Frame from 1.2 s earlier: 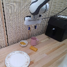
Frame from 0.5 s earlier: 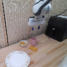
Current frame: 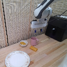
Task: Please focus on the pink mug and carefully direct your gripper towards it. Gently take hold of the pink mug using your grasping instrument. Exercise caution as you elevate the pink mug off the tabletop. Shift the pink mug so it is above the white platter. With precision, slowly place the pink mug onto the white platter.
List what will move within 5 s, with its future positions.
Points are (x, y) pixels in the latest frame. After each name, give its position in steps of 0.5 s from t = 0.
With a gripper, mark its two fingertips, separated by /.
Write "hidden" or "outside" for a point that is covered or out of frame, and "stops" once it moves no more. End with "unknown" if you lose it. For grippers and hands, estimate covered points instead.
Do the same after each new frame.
pink mug: (34, 41) (34, 41) (34, 41) (35, 41) (35, 41) (36, 37) (35, 32) (30, 32) (24, 38) (19, 46) (17, 56)
gripper: (41, 31)/(36, 32) (41, 35)/(36, 36) (40, 39)/(36, 40) (40, 41)/(36, 42) (39, 41)/(38, 41) (38, 36)/(38, 37) (38, 30)/(38, 30) (33, 31)/(33, 31) (28, 35)/(27, 35) (22, 44)/(22, 44) (20, 53)/(20, 53)

